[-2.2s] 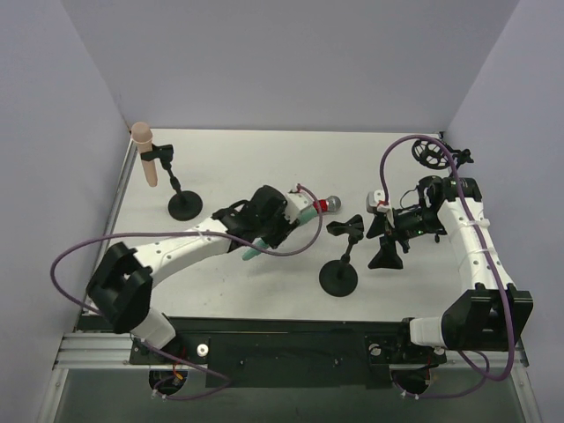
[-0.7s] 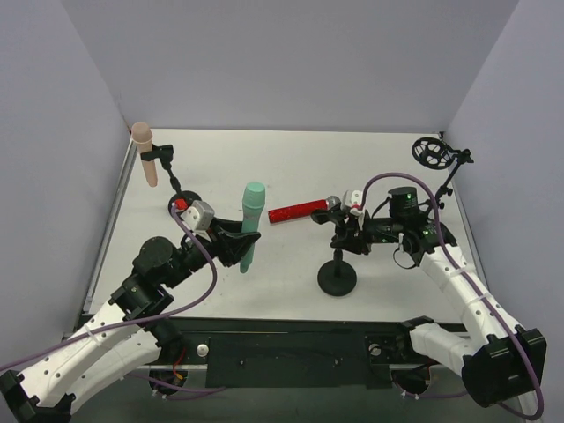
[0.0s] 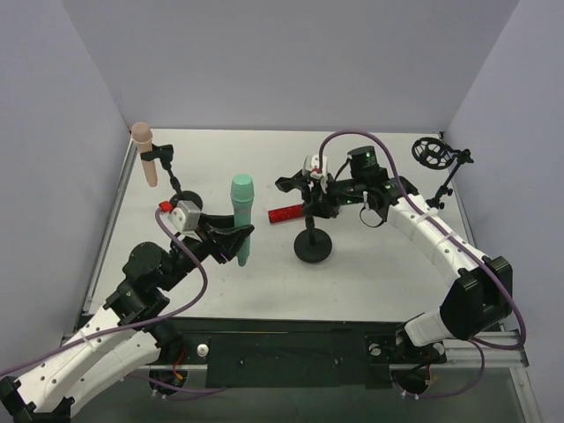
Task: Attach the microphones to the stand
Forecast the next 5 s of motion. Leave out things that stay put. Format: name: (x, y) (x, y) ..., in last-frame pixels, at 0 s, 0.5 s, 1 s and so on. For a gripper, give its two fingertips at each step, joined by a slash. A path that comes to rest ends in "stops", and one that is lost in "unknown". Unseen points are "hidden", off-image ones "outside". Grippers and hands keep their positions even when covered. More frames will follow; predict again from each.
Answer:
green microphone: (242, 219) (244, 220) (250, 218) (266, 181) (286, 176) (307, 182) (311, 181) (310, 180) (308, 181) (293, 193) (257, 219)
black round-base microphone stand: (308, 222) (310, 231) (311, 236) stops
robot's left gripper: (244, 216)/(253, 224) (244, 218)/(253, 226) (251, 220)/(259, 229) (264, 186)/(271, 197) (287, 179)/(289, 190) (310, 186)/(312, 196) (314, 182)/(317, 193) (306, 192)/(311, 210) (312, 201)/(314, 210) (285, 200)/(288, 211) (255, 231)/(259, 242)
robot's right gripper: (300, 211)/(301, 208) (302, 226)/(304, 216) (332, 242)/(339, 215) (359, 241)/(366, 200) (324, 197)/(335, 163) (304, 169)/(317, 146) (302, 169)/(306, 161) (303, 169)/(307, 161) (300, 168)/(303, 160) (315, 187)/(324, 167) (342, 233)/(348, 198)

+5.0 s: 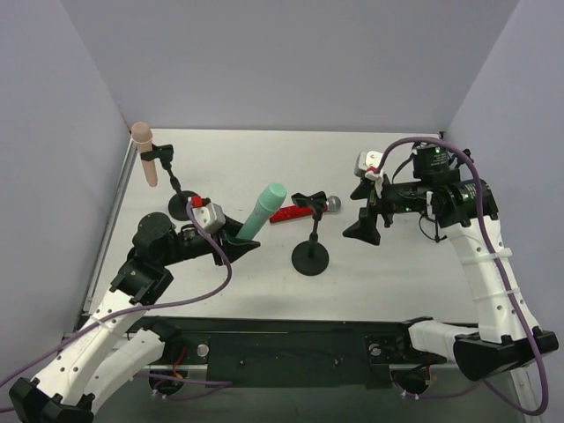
green microphone: (257, 219) (249, 218) (244, 217) (245, 217) (253, 208) (265, 201) (270, 200) (274, 199) (287, 199) (290, 197) (292, 201)
robot's left gripper: (255, 230)/(260, 241) (245, 232)/(251, 242) (243, 228)/(249, 238) (243, 228)/(249, 238) (254, 222)/(260, 230) (268, 213)/(274, 222) (271, 211)/(277, 220) (275, 211)/(281, 220) (291, 210)/(297, 219) (301, 207)/(307, 216) (298, 206)/(306, 218)
robot's right gripper: (343, 233)/(350, 197) (324, 225)/(327, 190) (310, 223)/(316, 192) (310, 210)/(312, 203) (309, 221)/(310, 208) (309, 229)/(311, 205) (306, 225)/(310, 199) (307, 214)/(308, 206) (304, 216)/(306, 206) stops

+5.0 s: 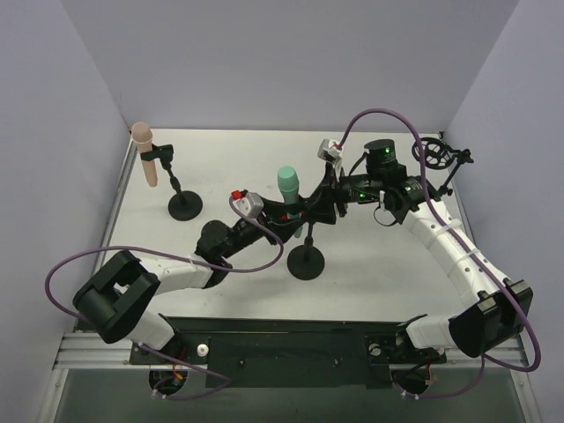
green microphone: (292, 201) (292, 203) (292, 204) (292, 204) (294, 199) (295, 196) (287, 190) (236, 165) (194, 141) (203, 125) (202, 125)
black round-base microphone stand: (307, 241) (307, 241) (308, 241) (308, 241) (308, 238) (308, 238) (300, 234) (259, 212) (225, 190) (225, 174) (223, 171)
robot's left gripper: (298, 206)/(306, 218) (283, 205)/(295, 225) (277, 231)/(289, 250) (300, 251)/(312, 268) (307, 229)/(321, 243) (306, 219)/(319, 227) (314, 218)/(315, 219) (295, 214)/(297, 215) (221, 170)/(223, 171) (229, 154)/(231, 155) (224, 150)/(226, 150)
robot's right gripper: (302, 216)/(305, 204) (304, 222)/(311, 200) (319, 233)/(328, 206) (326, 246)/(336, 220) (328, 243)/(339, 218) (328, 244)/(339, 219) (328, 245)/(339, 220) (329, 247)/(339, 222) stops

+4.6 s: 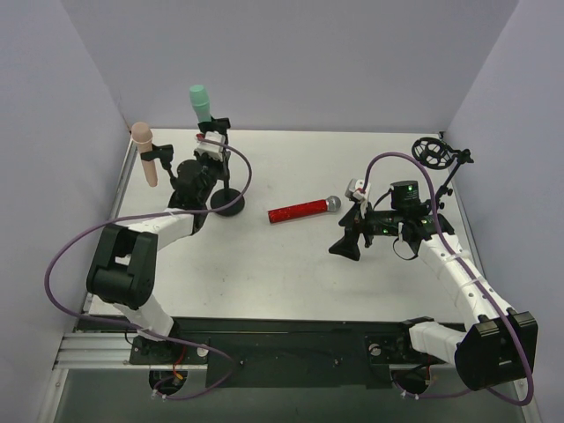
green microphone: (205, 121) (200, 127) (195, 132) stops
black tripod stand with shock mount: (435, 183) (435, 183) (435, 183) (435, 183) (435, 183) (435, 183) (435, 183) (435, 183) (435, 183) (431, 185) (378, 205)
robot's left gripper: (226, 150)/(228, 151) (223, 152)/(225, 153) (212, 153)/(227, 158) (201, 166)/(220, 170) (193, 192)/(220, 201) (202, 219)/(227, 231) (201, 219)/(226, 234) (201, 219)/(227, 233) (202, 219)/(227, 233) (203, 219)/(228, 233) (207, 220)/(231, 236)
robot's right gripper: (329, 249)/(339, 223) (330, 251)/(339, 225) (330, 251)/(339, 226) (333, 253)/(341, 226) (356, 257)/(368, 227) (393, 244)/(425, 235) (437, 204)/(474, 216) (438, 185)/(471, 191) (445, 174)/(463, 177) (445, 167)/(448, 167) (375, 188)/(377, 187)

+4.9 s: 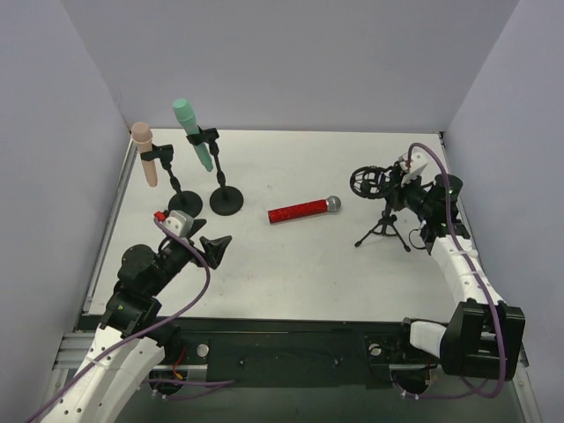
black tripod stand with shock mount: (381, 204) (361, 214) (360, 212) (366, 214) stops
red glitter microphone: (304, 210) (304, 210) (304, 210) (304, 210) (304, 210) (305, 210) (303, 211) (293, 187) (293, 149) (338, 144) (366, 156)
robot's left gripper: (206, 220)/(230, 235) (215, 222)/(237, 238) (228, 220)/(248, 236) (262, 200)/(280, 216) (285, 200)/(301, 217) (290, 206)/(302, 223) (292, 217)/(296, 222) (278, 201)/(286, 210) (280, 167)/(289, 176) (335, 165)/(343, 175) (359, 179)/(367, 189)
robot's right gripper: (380, 185)/(383, 184) (353, 199)/(357, 195) (352, 229)/(372, 206) (395, 233)/(424, 218) (400, 236)/(422, 234) (398, 236)/(420, 233) (397, 238)/(420, 233) (416, 226)/(450, 219) (394, 203)/(427, 183) (372, 183)/(397, 169) (375, 152)/(394, 147)

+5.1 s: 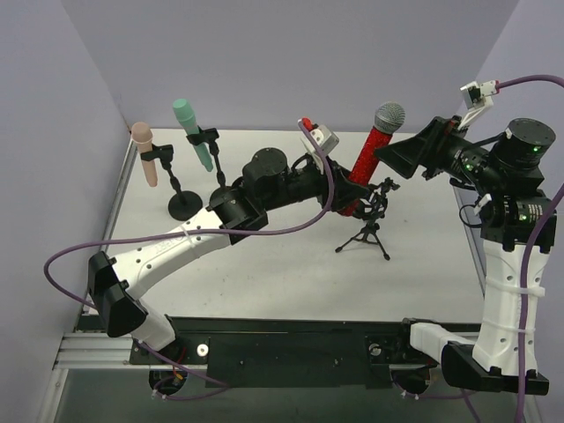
black tripod stand with shock mount: (367, 214) (367, 214) (367, 214) (367, 214) (367, 214) (367, 214) (368, 218) (369, 223) (371, 227) (372, 223) (372, 219)
red glitter microphone: (370, 158) (381, 156) (386, 157) (388, 154) (401, 149) (401, 152) (396, 160) (390, 168) (383, 176) (384, 167) (385, 159)
robot's left gripper: (360, 179)/(368, 189) (372, 177)/(381, 187) (375, 179)/(384, 188) (368, 173)/(378, 185) (266, 190)/(285, 211) (249, 226)/(267, 246) (249, 226)/(267, 246) (252, 226)/(270, 246) (298, 240)/(309, 253) (345, 230)/(353, 240) (360, 226)/(368, 232)
robot's right gripper: (375, 150)/(393, 146) (372, 146)/(384, 145) (373, 145)/(381, 144) (375, 140)/(381, 138) (394, 133)/(402, 130) (392, 140)/(401, 138) (385, 142)/(395, 139) (372, 169)/(381, 160) (369, 166)/(379, 158) (371, 155)/(381, 148) (372, 146)/(382, 140)

